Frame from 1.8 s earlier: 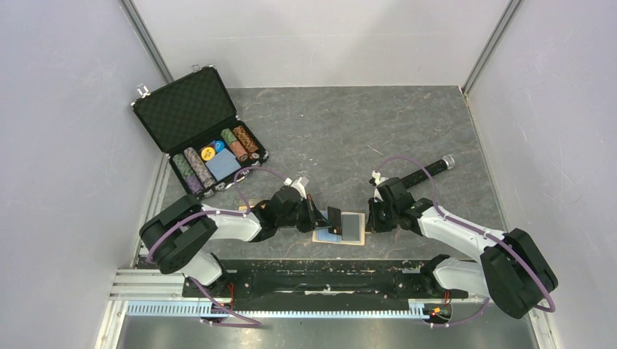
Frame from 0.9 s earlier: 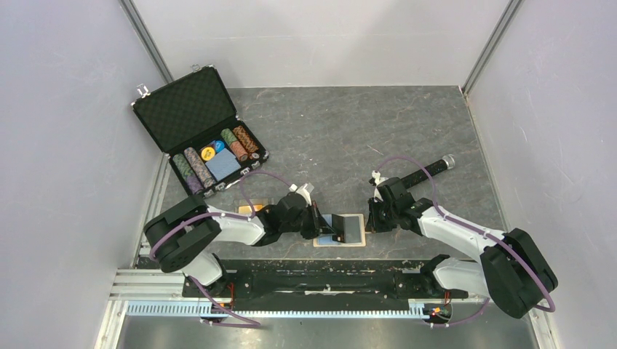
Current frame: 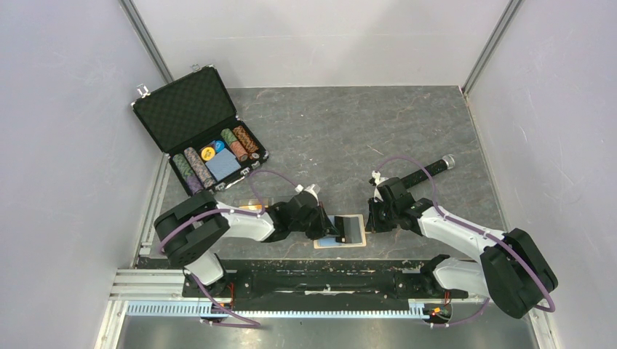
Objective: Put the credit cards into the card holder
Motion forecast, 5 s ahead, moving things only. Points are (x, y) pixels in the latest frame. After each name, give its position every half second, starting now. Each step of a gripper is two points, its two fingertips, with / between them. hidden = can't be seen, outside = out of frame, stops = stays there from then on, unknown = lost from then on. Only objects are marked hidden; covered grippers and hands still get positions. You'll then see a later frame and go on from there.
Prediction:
black credit card: (339, 229) (340, 230) (342, 230) (346, 230) (351, 229) stops
robot's left gripper: (339, 233)/(339, 233) (332, 234)/(344, 232) (333, 232)/(346, 231) (344, 230)/(353, 230) (343, 230)/(354, 229) (333, 214)/(344, 212) (289, 192)/(297, 187) (263, 203)/(276, 197) (250, 211)/(266, 206) (230, 203)/(250, 195) (232, 203)/(251, 195)
robot's right gripper: (366, 229)/(366, 229) (366, 229)/(366, 229) (366, 229)/(366, 229) (366, 229)/(366, 229) (366, 229)/(366, 229) (368, 227)/(368, 227) (365, 223)/(369, 223) (346, 189)/(352, 188) (313, 192)/(318, 191) (276, 209)/(281, 207) (298, 196)/(303, 194)

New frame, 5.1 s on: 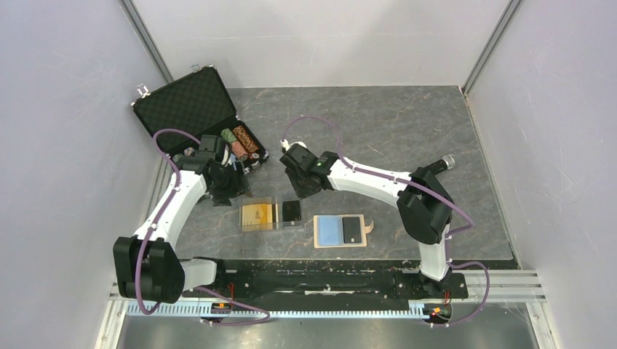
clear plastic card tray: (272, 214) (275, 213) (275, 214) (286, 209) (304, 199) stops
gold credit card: (257, 214) (260, 213) (261, 216) (272, 214) (290, 201) stops
robot's left gripper: (232, 203)/(251, 195) (234, 204)/(252, 196) (236, 203)/(255, 195) (241, 208)/(259, 201) (249, 206)/(265, 199) (263, 206)/(274, 201) (276, 208)/(277, 207) stops
robot's right gripper: (301, 194)/(306, 192) (303, 201)/(318, 193) (303, 200)/(303, 200) (314, 184)/(314, 184) (330, 182)/(344, 175) (297, 189)/(308, 184) (297, 201)/(304, 198) (292, 206)/(297, 204) (293, 206)/(295, 205) (295, 208)/(295, 207) (291, 203)/(291, 203)

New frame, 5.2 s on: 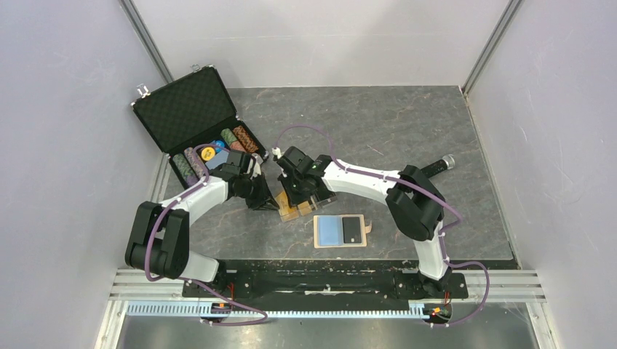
clear plastic card tray: (305, 199) (305, 199) (305, 199) (305, 199) (293, 198) (282, 198) stops
gold credit card: (285, 201) (285, 202) (284, 202) (281, 201) (284, 193) (294, 189) (332, 200) (345, 210) (351, 222) (348, 233) (345, 233)
gold credit card: hidden hidden hidden (292, 204) (280, 204) (269, 203) (269, 203) hidden hidden hidden hidden
robot's left gripper: (278, 208)/(278, 208) (277, 208)/(277, 208) (277, 208)/(277, 208) (277, 208)/(277, 208) (275, 207)/(275, 207) (252, 208)/(253, 208) (240, 200)/(253, 194) (284, 211)/(295, 209) (314, 233)/(323, 232) (314, 236)/(318, 236) (316, 235)/(319, 235)
robot's right gripper: (291, 205)/(291, 205) (292, 206)/(292, 206) (288, 205)/(288, 205) (278, 210)/(281, 209) (285, 209)/(285, 209) (296, 194)/(296, 194) (337, 205)/(337, 205) (354, 214)/(354, 214) (353, 228)/(353, 228) (351, 239)/(351, 239) (348, 240)/(348, 240)

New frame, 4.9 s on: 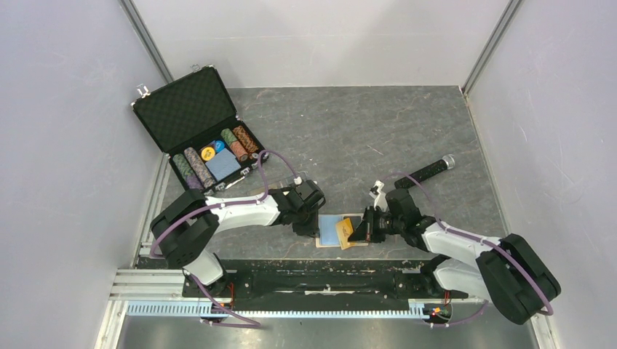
robot's left gripper: (316, 235)/(319, 235) (317, 235)/(318, 235) (318, 235)/(318, 235) (319, 235)/(319, 235) (320, 235)/(320, 235) (321, 235)/(321, 235) (321, 235)/(321, 235) (322, 229)/(329, 228) (325, 227)/(335, 225) (326, 230)/(335, 228) (330, 229)/(332, 229)
robot's right gripper: (348, 239)/(348, 239) (347, 232)/(347, 232) stops

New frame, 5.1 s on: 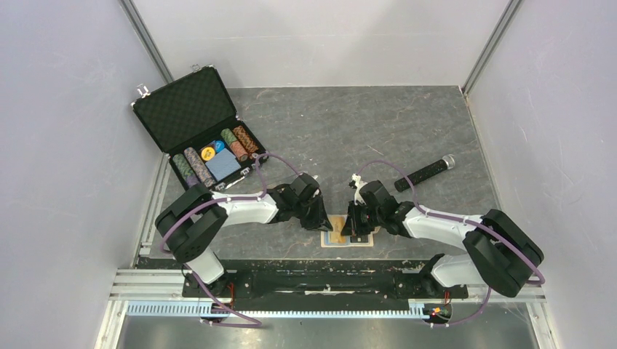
tan card holder with blue sleeves: (348, 230) (341, 231) (335, 231) stops
black credit card: (360, 229) (353, 230) (346, 230) hidden hidden hidden hidden hidden hidden hidden hidden
robot's left gripper: (331, 229)/(332, 229) (322, 227)/(323, 227) (326, 228)/(333, 226) (344, 230)/(354, 228) (342, 206)/(352, 202) (275, 179)/(284, 169) (246, 201)/(261, 193) (245, 209)/(258, 204) (250, 218)/(257, 215) stops
robot's right gripper: (342, 233)/(342, 233) (343, 221)/(343, 221) (353, 216)/(354, 216) (357, 215)/(358, 215) (348, 204)/(355, 203) (304, 185)/(315, 184) (276, 204)/(286, 201) (273, 207)/(281, 204) (267, 208)/(273, 206) (267, 208)/(267, 208) (267, 205)/(267, 205)

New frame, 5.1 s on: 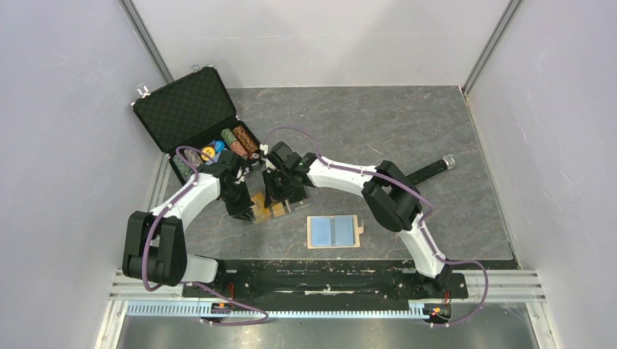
gold credit card: (263, 202) (264, 202) (266, 203) (266, 203) (266, 203) (266, 203) (266, 203) (284, 186) (324, 197) (340, 217) (339, 226)
robot's left gripper: (253, 219)/(254, 218) (253, 218)/(254, 218) (253, 218)/(254, 218) (253, 218)/(254, 218) (253, 218)/(254, 218) (253, 218)/(254, 218) (253, 218)/(253, 218) (244, 220)/(246, 219) (248, 208)/(259, 203) (288, 224)/(295, 222) (302, 236)/(306, 235)
robot's right gripper: (267, 204)/(267, 204) (268, 205)/(268, 205) (275, 205)/(275, 205) (275, 204)/(275, 204) (264, 205)/(264, 205) (260, 207)/(261, 207) (263, 207)/(263, 207) (287, 186)/(287, 186) (335, 199)/(335, 199) (345, 221)/(345, 221) (343, 228)/(343, 228)

